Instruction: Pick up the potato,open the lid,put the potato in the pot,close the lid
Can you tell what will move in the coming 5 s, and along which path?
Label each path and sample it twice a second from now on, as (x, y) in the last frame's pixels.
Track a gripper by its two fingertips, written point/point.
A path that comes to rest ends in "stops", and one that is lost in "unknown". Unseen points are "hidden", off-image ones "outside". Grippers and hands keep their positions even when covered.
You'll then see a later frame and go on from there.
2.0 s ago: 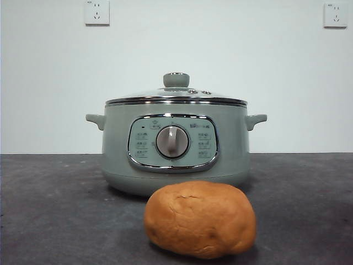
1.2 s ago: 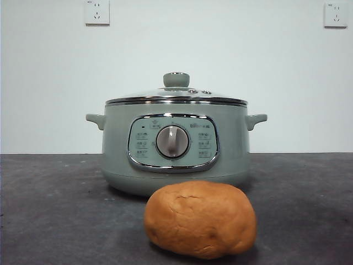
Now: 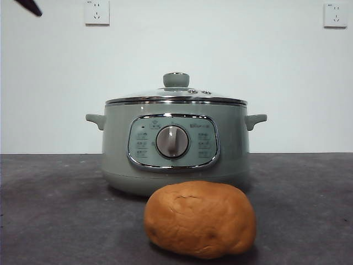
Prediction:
orange-brown potato: (200, 219) (200, 219) (200, 219) (206, 219) (246, 168) (321, 41) (338, 13) (338, 13) (255, 26) (183, 68) hidden
glass lid with green knob: (176, 93) (176, 93) (176, 93) (176, 93) (176, 93) (176, 93) (176, 93) (176, 93) (141, 58) (60, 66) (51, 69)
left gripper: (0, 56)/(41, 15) (9, 49)/(46, 2) (1, 58)/(39, 17) (6, 60)/(45, 22) (52, 63)/(91, 31) (142, 68)/(179, 48) (163, 83)/(196, 73) (166, 85)/(190, 81) (131, 44)/(155, 40) (53, 51)/(77, 50) (44, 54)/(69, 53)
right gripper: outside (271, 28)/(316, 78) (178, 178)/(234, 175) (178, 231)/(229, 208) (199, 234)/(234, 212) outside outside outside (230, 25)/(279, 36) (167, 70)/(203, 71) (162, 120)/(200, 122)

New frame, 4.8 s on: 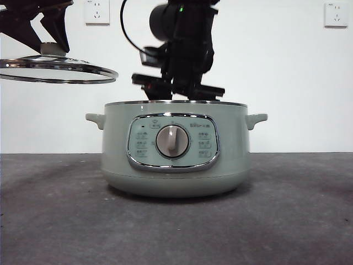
glass lid with green knob: (50, 67) (52, 71) (111, 71) (157, 85) (172, 92) (176, 93) stops
left gripper: (43, 53)/(68, 52) (45, 56)/(70, 55) (104, 56)/(129, 53) (148, 72)/(174, 68) (162, 82)/(187, 78) (159, 83)/(192, 73) outside outside outside outside outside
right gripper: (164, 130)/(197, 131) (157, 103)/(203, 107) outside outside outside outside outside outside outside outside outside

